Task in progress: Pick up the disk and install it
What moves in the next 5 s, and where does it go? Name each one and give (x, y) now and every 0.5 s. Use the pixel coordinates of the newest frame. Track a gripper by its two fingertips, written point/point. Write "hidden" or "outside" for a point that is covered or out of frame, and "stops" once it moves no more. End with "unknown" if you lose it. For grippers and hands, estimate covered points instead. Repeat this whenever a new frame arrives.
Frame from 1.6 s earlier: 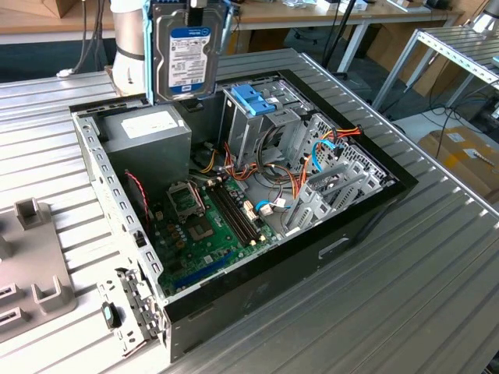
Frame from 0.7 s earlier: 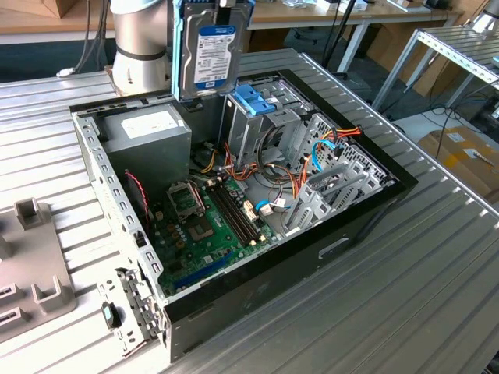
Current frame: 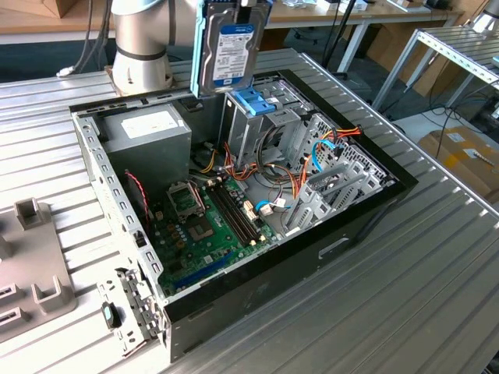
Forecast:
hard disk in blue caddy: (230, 46) (240, 45) (249, 44) (259, 42) (265, 42) (269, 41) (270, 42) (272, 44) (275, 47) (279, 50) (283, 54)
gripper: (233, 15)/(242, 23) (244, 14)/(252, 22) (254, 13)/(263, 21) (264, 13)/(273, 20) (272, 12)/(281, 20) (274, 12)/(283, 20) (274, 13)/(284, 20) (277, 15)/(286, 22) (280, 17)/(289, 25) (284, 20)/(294, 28) (288, 23)/(297, 31)

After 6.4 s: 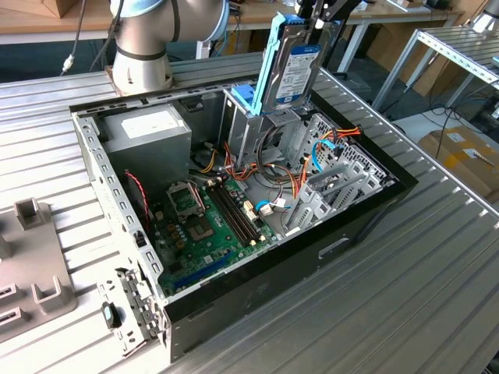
hard disk in blue caddy: (295, 65) (300, 70) (305, 75) (311, 80) (316, 86) (321, 88) (323, 88) (323, 88) (327, 91) (333, 96) (339, 101)
gripper: (302, 35)/(313, 43) (308, 39)/(319, 48) (313, 43)/(324, 52) (320, 48)/(331, 57) (326, 53)/(338, 63) (331, 57)/(343, 67) (333, 55)/(346, 65) (333, 55)/(346, 65) (333, 56)/(346, 65) (341, 61)/(353, 71) (353, 71)/(367, 81)

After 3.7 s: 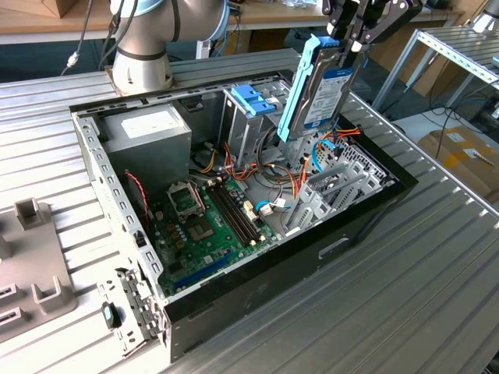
hard disk in blue caddy: (323, 88) (329, 93) (334, 97) (342, 103) (349, 108) (355, 111) (357, 114) (358, 118) (359, 121) (361, 124) (362, 124)
gripper: (333, 56)/(346, 65) (334, 56)/(346, 65) (347, 66)/(360, 76) (354, 71)/(368, 82) (360, 72)/(374, 83) (370, 78)/(384, 89) (376, 84)/(392, 96) (376, 88)/(391, 99) stops

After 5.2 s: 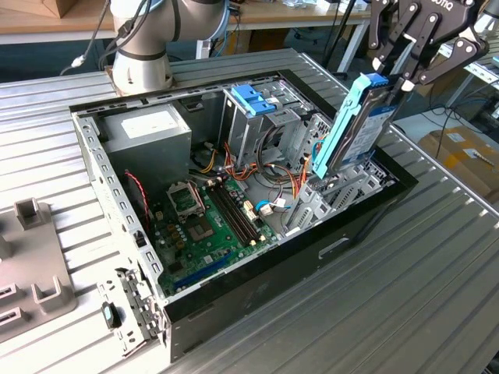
hard disk in blue caddy: (362, 125) (361, 128) (360, 131) (358, 135) (358, 136) (357, 138) (356, 139) (355, 140) (353, 144) (351, 148) (349, 152)
gripper: (378, 90)/(392, 101) (376, 94)/(391, 105) (375, 98)/(389, 109) (374, 100)/(388, 111) (374, 101)/(388, 112) (373, 102)/(387, 113) (372, 103)/(386, 114) (370, 107)/(384, 118) (370, 108)/(383, 119) (367, 113)/(380, 123) (363, 119)/(376, 130)

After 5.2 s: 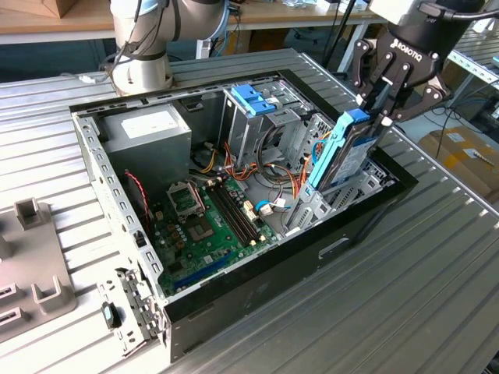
hard disk in blue caddy: (348, 153) (345, 159) (342, 164) (339, 168) (337, 173) (335, 175) (333, 179) (330, 185) (325, 193) (322, 199) (322, 199)
gripper: (361, 122)/(374, 133) (358, 128)/(371, 138) (355, 133)/(367, 144) (352, 138)/(364, 149) (348, 144)/(360, 155) (347, 146)/(359, 157) (345, 150)/(356, 161) (341, 156)/(352, 167) (340, 159)/(351, 169) (338, 155)/(354, 171) (336, 156)/(353, 172)

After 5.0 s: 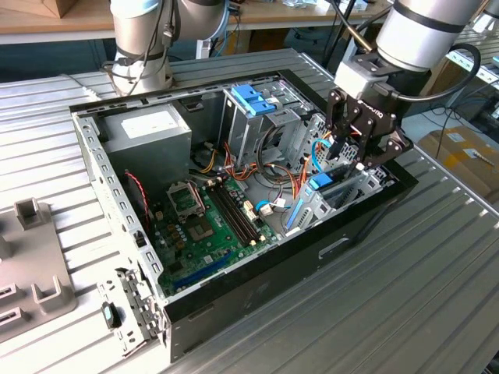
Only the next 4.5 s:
gripper: (336, 156)/(353, 172) (336, 157)/(352, 173) (336, 157)/(352, 173) (336, 156)/(352, 172) (338, 152)/(355, 168) (339, 149)/(356, 165) (335, 145)/(352, 161) (334, 143)/(351, 159) stops

